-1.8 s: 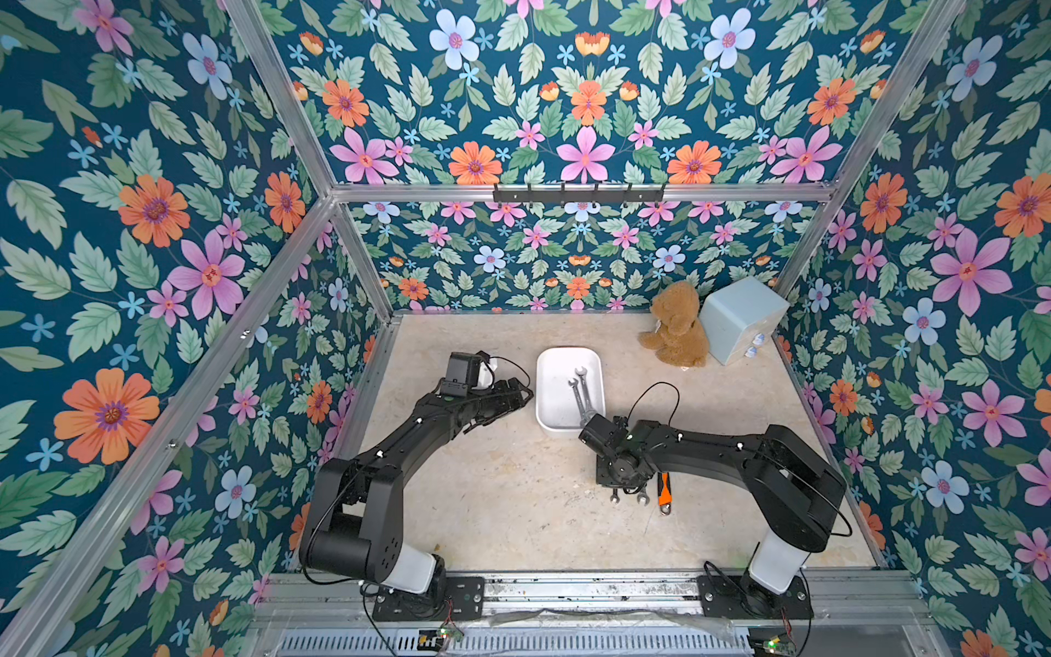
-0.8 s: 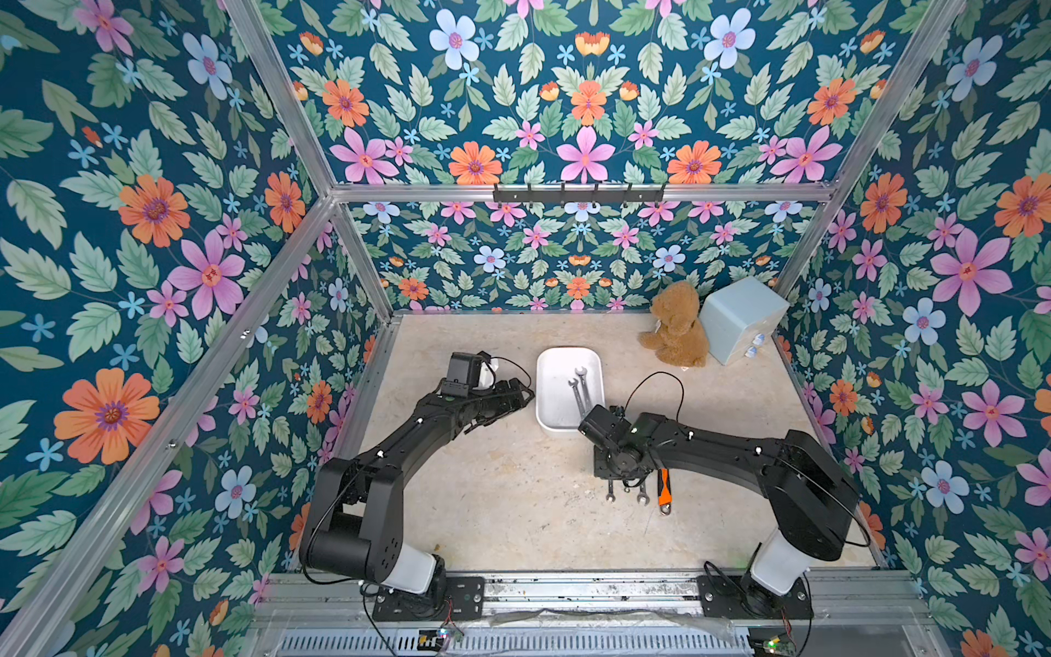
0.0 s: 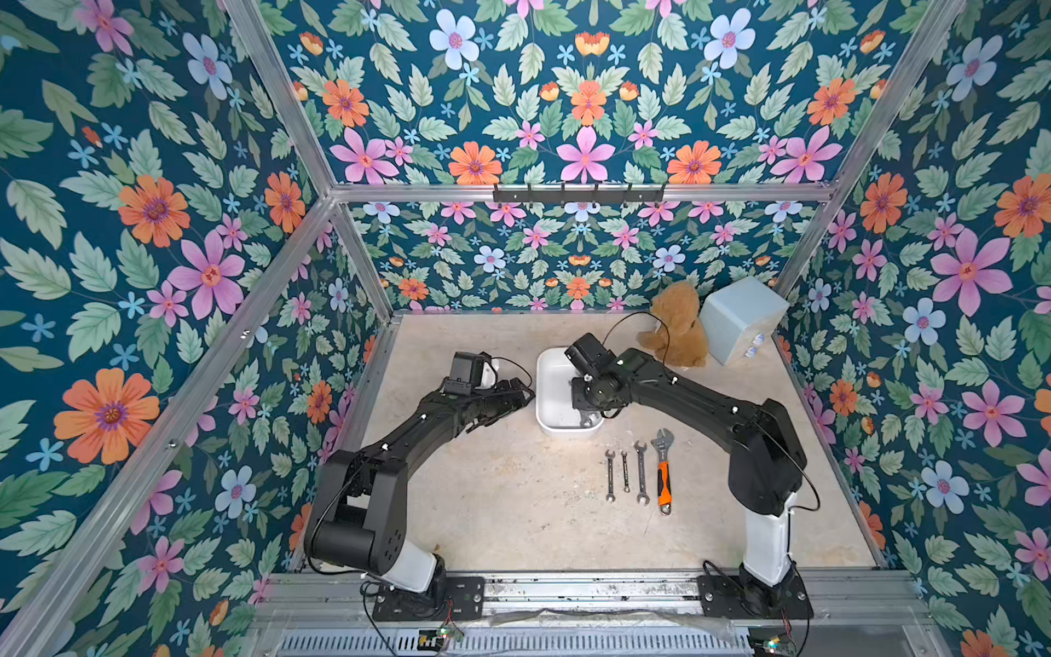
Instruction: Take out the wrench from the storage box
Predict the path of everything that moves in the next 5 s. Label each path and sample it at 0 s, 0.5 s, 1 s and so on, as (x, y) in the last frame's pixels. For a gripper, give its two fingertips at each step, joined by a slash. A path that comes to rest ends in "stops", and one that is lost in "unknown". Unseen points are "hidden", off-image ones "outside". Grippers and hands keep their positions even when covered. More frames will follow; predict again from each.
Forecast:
medium silver wrench: (578, 402) (578, 402) (578, 402) (574, 398) (571, 396) (571, 396) (569, 389) (577, 383) (586, 403) (587, 436) (589, 470)
robot's right gripper: (581, 401)/(590, 401) (571, 392)/(579, 392) (573, 400)/(581, 399) (572, 403)/(579, 402) (565, 396)/(570, 395) (567, 394)/(573, 393) (563, 388)/(569, 388) (568, 374)/(573, 374) (598, 405)/(604, 405) (598, 470)/(604, 470) (587, 478)/(593, 478)

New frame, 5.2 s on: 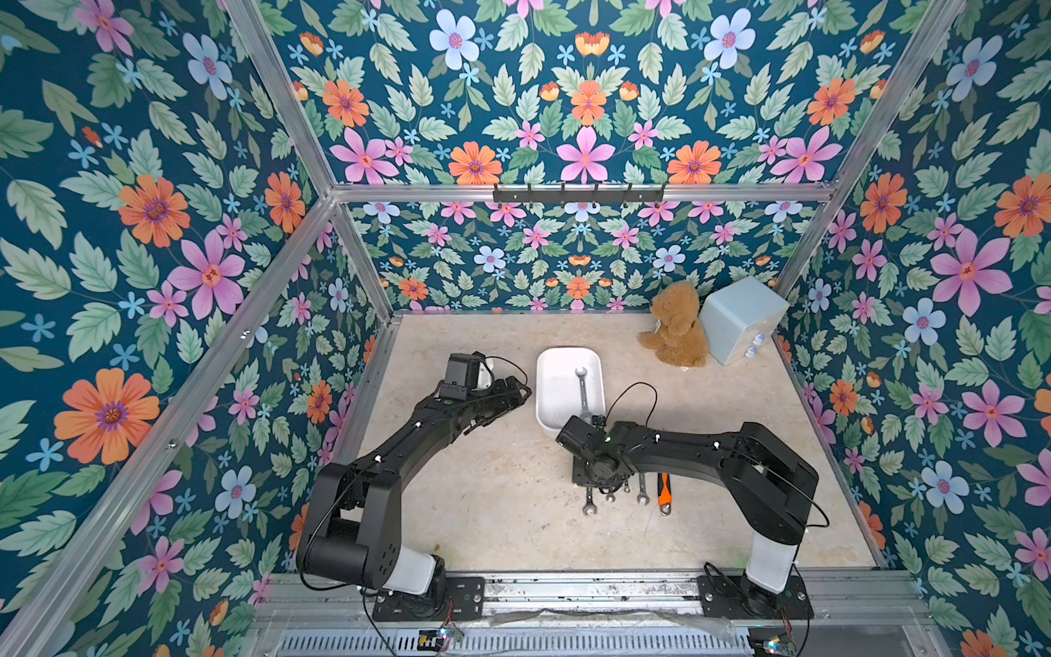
large silver wrench: (583, 394) (583, 394) (583, 394) (583, 394) (582, 393) (579, 391) (577, 387) (576, 383) (577, 391) (578, 399) (574, 426)
robot's left gripper: (507, 406)/(530, 392) (516, 408)/(536, 397) (527, 403)/(538, 397) (530, 409)/(540, 403) (532, 412)/(542, 406) (532, 413)/(543, 407) (528, 404)/(543, 395) (515, 402)/(532, 393) (513, 403)/(531, 394) stops
robot's right gripper: (585, 478)/(593, 479) (580, 452)/(591, 453) (574, 390)/(582, 390) (578, 397)/(588, 397) (578, 393)/(586, 393) (577, 390)/(583, 390) (577, 387)/(583, 387) (574, 379)/(580, 379) (569, 373)/(575, 373) (571, 378)/(577, 378) (570, 418)/(576, 418)

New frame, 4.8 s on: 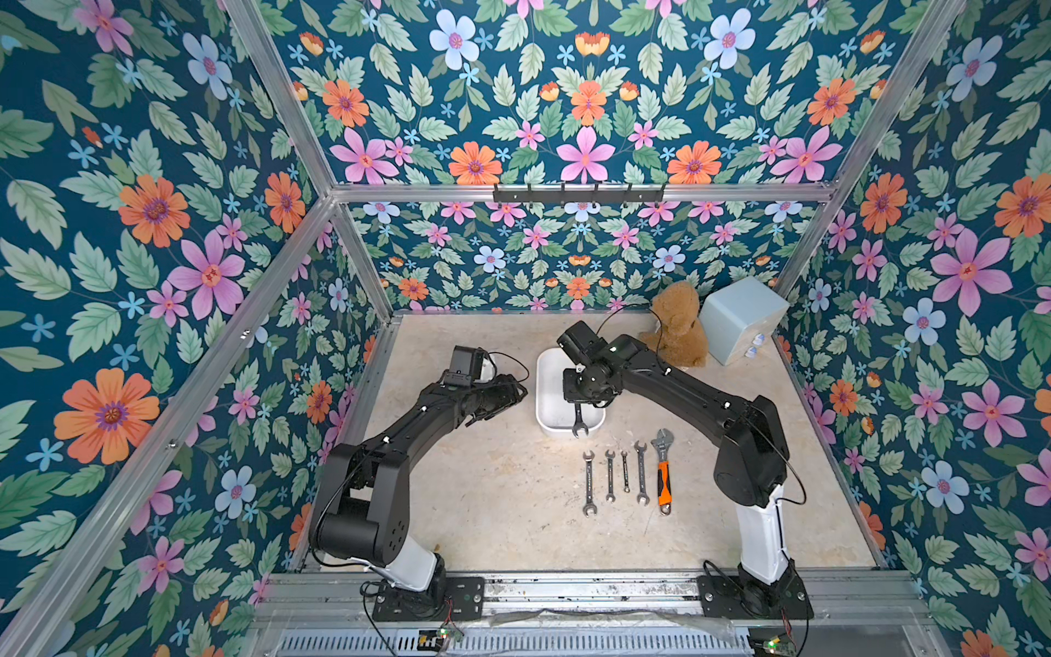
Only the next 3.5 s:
large silver wrench: (578, 404) (567, 467) (559, 483) stops
robot's left gripper: (508, 402)/(526, 392) (502, 418)/(521, 407) (502, 421)/(521, 411) (501, 420)/(521, 410) (464, 401)/(499, 385) (431, 387)/(471, 379) (426, 390)/(466, 389) (418, 406)/(457, 402)
robot's right gripper: (573, 396)/(579, 396) (563, 461)/(569, 461) (556, 480)/(563, 480) (554, 478)/(563, 479) (573, 438)/(594, 436) (710, 414)/(745, 418) (711, 407)/(749, 414) (712, 398)/(752, 407)

